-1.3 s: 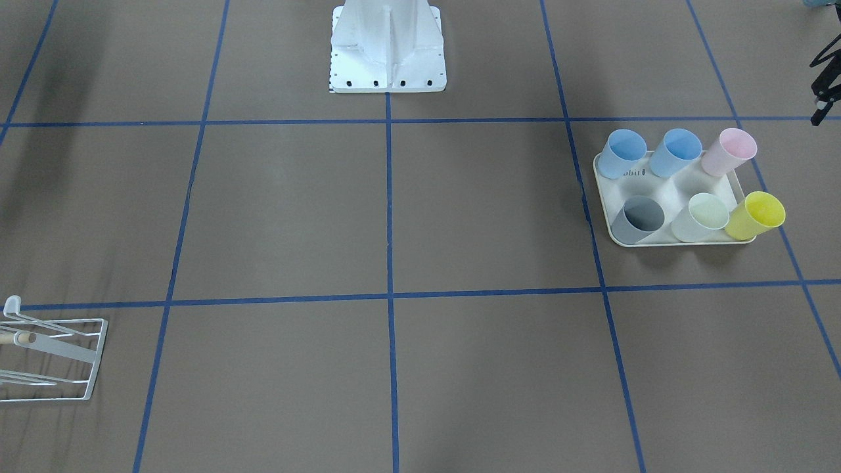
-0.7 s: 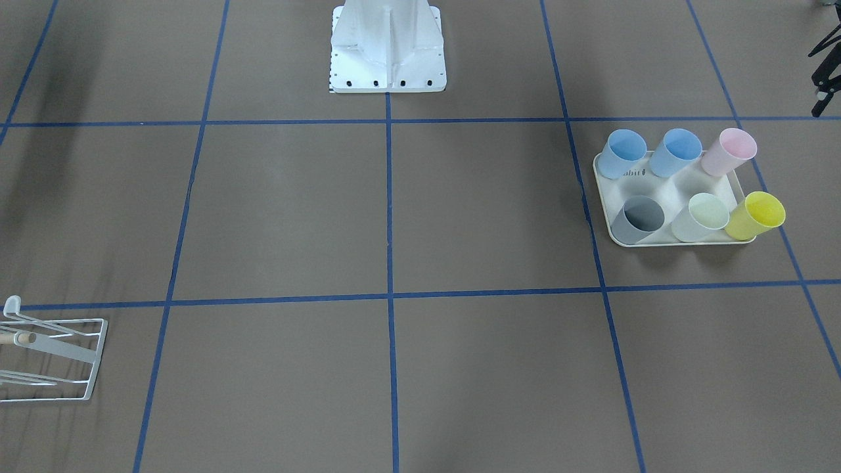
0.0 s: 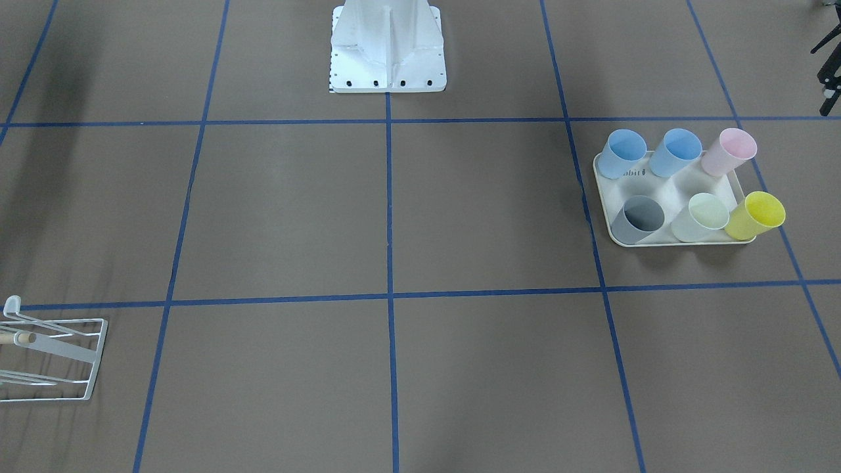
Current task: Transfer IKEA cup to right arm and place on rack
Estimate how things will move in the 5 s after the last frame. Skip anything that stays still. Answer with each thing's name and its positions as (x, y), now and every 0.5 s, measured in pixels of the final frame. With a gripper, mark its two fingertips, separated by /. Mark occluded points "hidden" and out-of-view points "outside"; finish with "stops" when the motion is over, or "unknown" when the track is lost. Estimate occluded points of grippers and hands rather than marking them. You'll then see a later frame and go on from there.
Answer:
robot's left gripper: outside/(826, 115) outside/(824, 109) outside/(801, 119) (833, 135)/(784, 120) (815, 126)/(774, 115) (773, 127)/(736, 116) (771, 135)/(733, 128) (775, 146)/(736, 140) (771, 152)/(735, 147) (757, 155)/(728, 149) (741, 158)/(736, 157)

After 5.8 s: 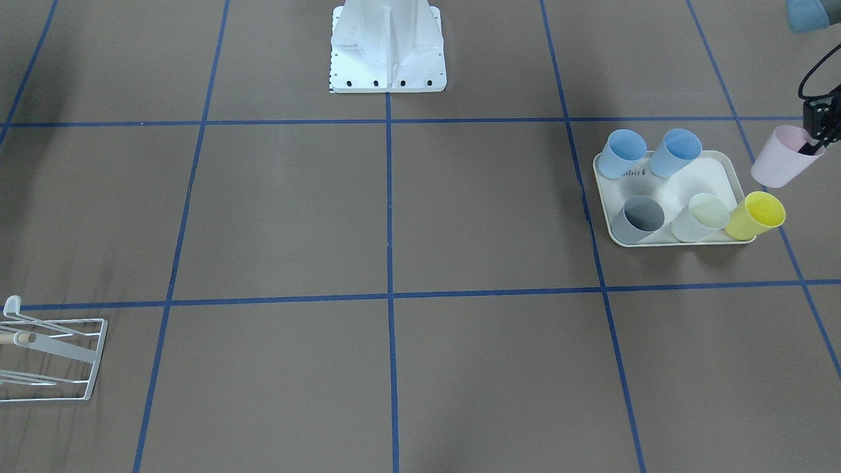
pink cup: (786, 155) (728, 165) (588, 167) (491, 171) (464, 177) (439, 182) (462, 176) (484, 159) (487, 130) (469, 118) (446, 109)
robot's left gripper: (807, 159)/(805, 158) (757, 167)/(755, 167) (608, 175)/(607, 175) (488, 164)/(486, 164) (455, 148)/(454, 147) (453, 189)/(452, 189) (453, 208)/(452, 207) (491, 162)/(491, 161) (488, 139)/(488, 138) (467, 125)/(467, 125) (441, 114)/(441, 114)
robot's right gripper: outside outside outside (33, 255)/outside (279, 216)/(239, 232) (396, 137)/(366, 160) (413, 111)/(391, 136) (414, 110)/(398, 132) (419, 104)/(403, 126) stops

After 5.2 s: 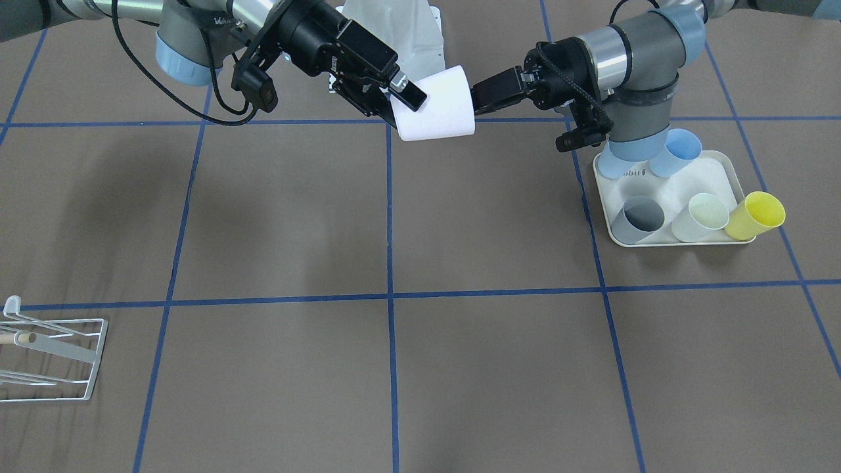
pink cup: (435, 105) (436, 103) (437, 101) (437, 100) (430, 103) (344, 147) (214, 215) (87, 281) (38, 281) (3, 283) (3, 288)
robot's left gripper: (437, 113)/(438, 112) (433, 109)/(433, 109) (431, 110)/(431, 109) (432, 114)/(435, 107) (444, 125)/(452, 109) (454, 133)/(462, 117) (461, 142)/(467, 125) (462, 150)/(467, 135) stops
robot's right gripper: (421, 104)/(406, 125) (419, 113)/(408, 131) (419, 116)/(410, 131) (419, 118)/(412, 131) (415, 117)/(408, 131) (363, 147)/(357, 160) (240, 217)/(226, 230) (77, 288)/(41, 293) outside outside outside

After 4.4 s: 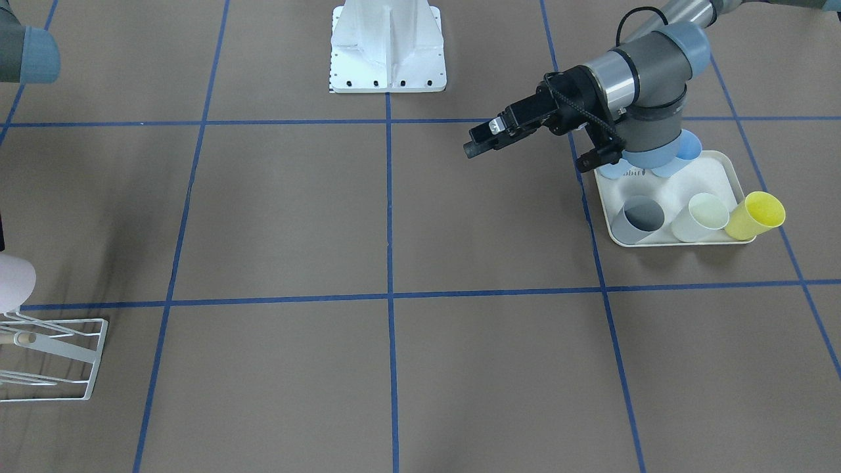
pink cup: (3, 281) (3, 286) (4, 293) (11, 299) (21, 303) (31, 306) stops
robot's left gripper: (465, 152)/(470, 138) (467, 152)/(472, 138) (466, 152)/(472, 137) (466, 151)/(472, 136) (467, 150)/(473, 135) (519, 146)/(524, 124) (662, 174)/(642, 142) (803, 200)/(752, 185) (820, 214)/(768, 205) (815, 208)/(769, 199) (807, 214)/(764, 205)
robot's right gripper: outside outside outside outside (14, 311)/outside (40, 289)/outside (80, 271)/(24, 276) (108, 262)/(55, 269) (132, 250)/(79, 260) stops

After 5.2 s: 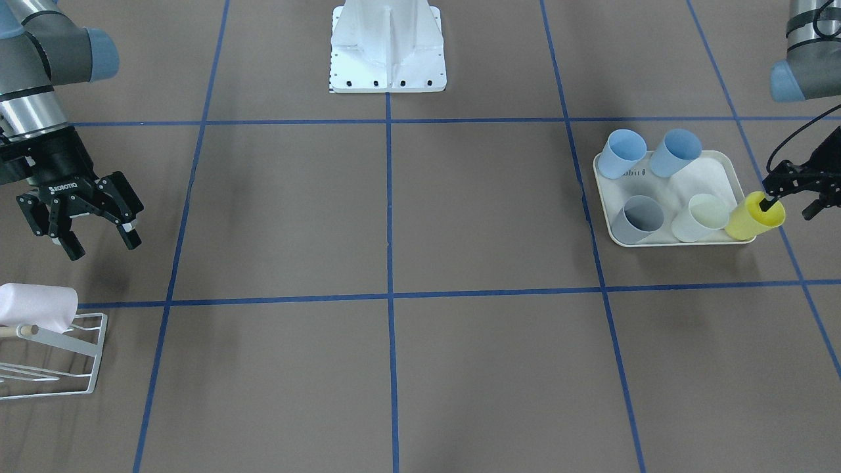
yellow cup: (756, 215) (754, 213) (752, 211) (766, 204) (795, 177) (728, 150) (607, 125) (486, 101) (452, 82) (431, 71) (396, 65)
robot's left gripper: (805, 217)/(764, 209) (797, 218)/(768, 212) (781, 215)/(776, 214) (785, 206)/(784, 206) (837, 175)/(836, 175) (820, 128)/(819, 127) (699, 106)/(699, 106) (498, 112)/(498, 112) (469, 94)/(469, 93) (447, 83)/(447, 82) (418, 81)/(419, 80)
robot's right gripper: (134, 248)/(81, 258) (136, 248)/(83, 258) (143, 247)/(91, 257) (157, 245)/(106, 254) (169, 239)/(119, 249) (234, 195)/(195, 210) (313, 135)/(285, 158) (359, 57)/(341, 90) (365, 1)/(365, 41) (352, 23)/(357, 61) (347, 37)/(351, 77)

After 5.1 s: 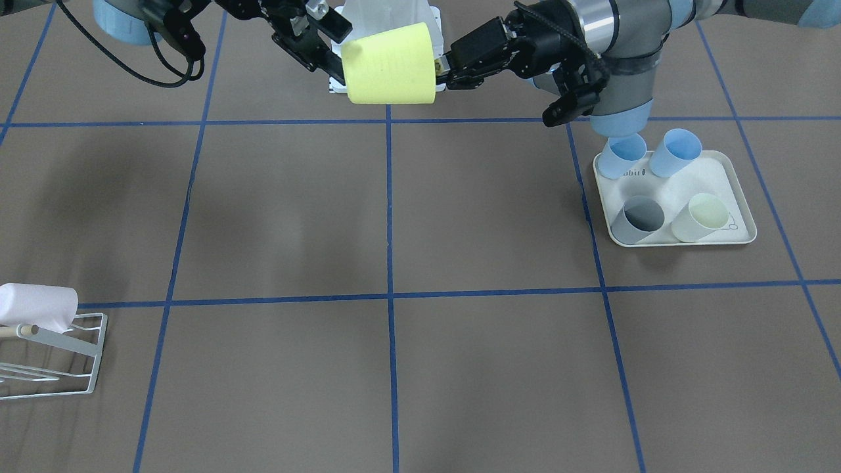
yellow cup: (390, 64) (370, 66) (362, 61) (359, 58) (359, 57) (360, 55) (341, 67) (273, 114) hidden hidden hidden
robot's left gripper: (412, 81)/(412, 80) (394, 81)/(394, 80) (388, 77)/(388, 76) (386, 74)/(386, 73) (385, 74)/(385, 73) (384, 81)/(385, 70) (406, 99)/(409, 65) (445, 125)/(447, 89) (455, 137)/(457, 104) (458, 143)/(459, 112) (460, 149)/(461, 119)
robot's right gripper: (349, 37)/(351, 78) (341, 48)/(343, 90) (332, 60)/(336, 100) (333, 60)/(337, 100) (338, 71)/(340, 104) (343, 78)/(343, 103) (334, 79)/(335, 105) (204, 162)/(198, 181) (53, 233)/(19, 243) outside outside

